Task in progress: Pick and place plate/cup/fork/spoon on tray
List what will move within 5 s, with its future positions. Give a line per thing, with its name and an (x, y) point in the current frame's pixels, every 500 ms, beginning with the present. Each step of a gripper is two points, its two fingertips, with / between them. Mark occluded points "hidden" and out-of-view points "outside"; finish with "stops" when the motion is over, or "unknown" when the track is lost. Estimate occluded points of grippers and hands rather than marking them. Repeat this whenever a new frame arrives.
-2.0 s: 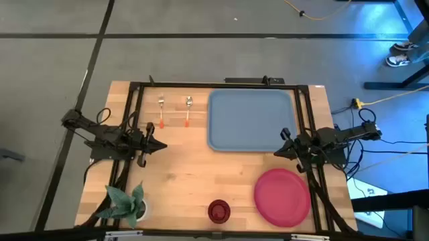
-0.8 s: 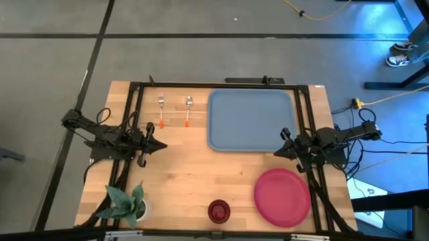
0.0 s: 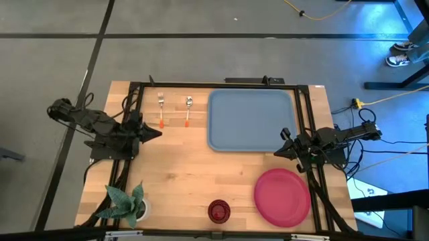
robot's left gripper: (163, 134)/(163, 134) (158, 125)/(158, 125) (153, 117)/(153, 117) (153, 100)/(153, 100) (155, 96)/(155, 96) (160, 100)/(163, 100) (174, 104)/(177, 105) (187, 106)/(190, 107) stops

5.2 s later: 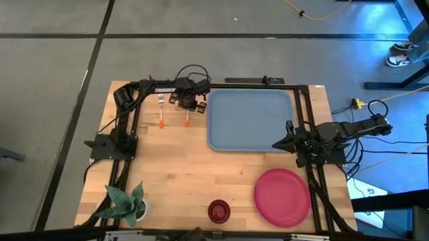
spoon with orange handle: (188, 112) (188, 112) (188, 112) (188, 112) (191, 111) (203, 114) (215, 119) (219, 120) stops
robot's left gripper: (188, 108)/(190, 109) (188, 109)/(191, 110) (188, 109)/(190, 110) (188, 111)/(189, 111) (192, 109)/(192, 109) (209, 111)/(209, 111) (217, 116)/(217, 116) (219, 116)/(219, 116) stops

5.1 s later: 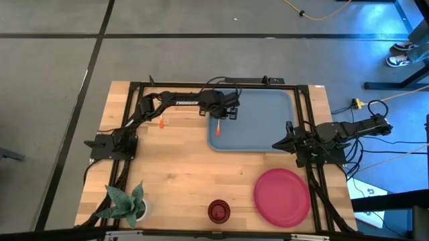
robot's left gripper: (221, 116)/(222, 116) (211, 108)/(212, 108) (204, 101)/(205, 102) (198, 91)/(199, 92) (178, 86)/(179, 87) (154, 97)/(155, 97) (157, 102)/(158, 102) (159, 106)/(160, 106) (160, 109)/(161, 109) stops
robot's right gripper: (272, 147)/(272, 147) (272, 147)/(272, 147) (271, 143)/(271, 143) (273, 133)/(273, 133) (270, 131)/(270, 131) (268, 129)/(268, 129) stops

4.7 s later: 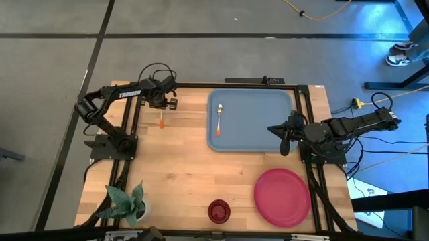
fork with orange handle: (162, 110) (162, 110) (162, 110) (162, 110) (161, 110) (172, 111) (186, 111) (204, 114) (221, 121) (230, 122) (226, 120)
robot's left gripper: (160, 106)/(162, 106) (160, 109)/(162, 109) (162, 107)/(163, 107) (161, 109)/(163, 109) (160, 110)/(160, 110) (165, 110)/(165, 110) (185, 107)/(185, 107) (206, 109)/(206, 109) (222, 115)/(222, 115) (233, 119)/(233, 119) (227, 116)/(227, 116)

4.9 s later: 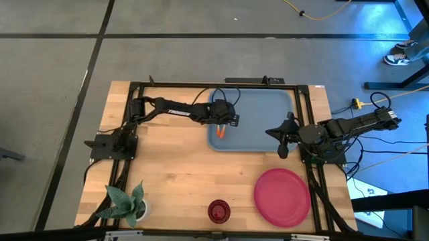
robot's left gripper: (228, 117)/(228, 117) (226, 115)/(226, 115) (225, 115)/(226, 115) (227, 113)/(228, 114) (228, 116)/(228, 117) (212, 130)/(213, 131) (193, 125)/(193, 126) (175, 124)/(176, 125) stops
robot's right gripper: (266, 132)/(266, 132) (266, 132)/(266, 132) (266, 133)/(266, 132) (266, 135)/(266, 135) (267, 134)/(267, 134) (269, 130)/(269, 130) (271, 132)/(271, 132) (272, 143)/(272, 142) (263, 142)/(263, 141) (264, 156)/(264, 155) (271, 163)/(271, 161)

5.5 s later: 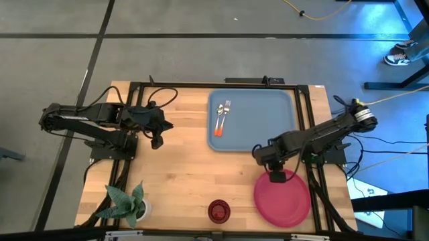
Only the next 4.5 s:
pink plate: (282, 197) (282, 197) (282, 197) (282, 197) (281, 197) (268, 197) (265, 186) (261, 163) (254, 139) (252, 119)
robot's right gripper: (272, 168)/(271, 166) (269, 170)/(269, 168) (269, 173)/(269, 171) (269, 173)/(268, 171) (269, 174)/(268, 172) (262, 170)/(262, 170) (264, 161)/(264, 160) (267, 138)/(267, 138) (267, 118)/(267, 118) (270, 101)/(270, 101)

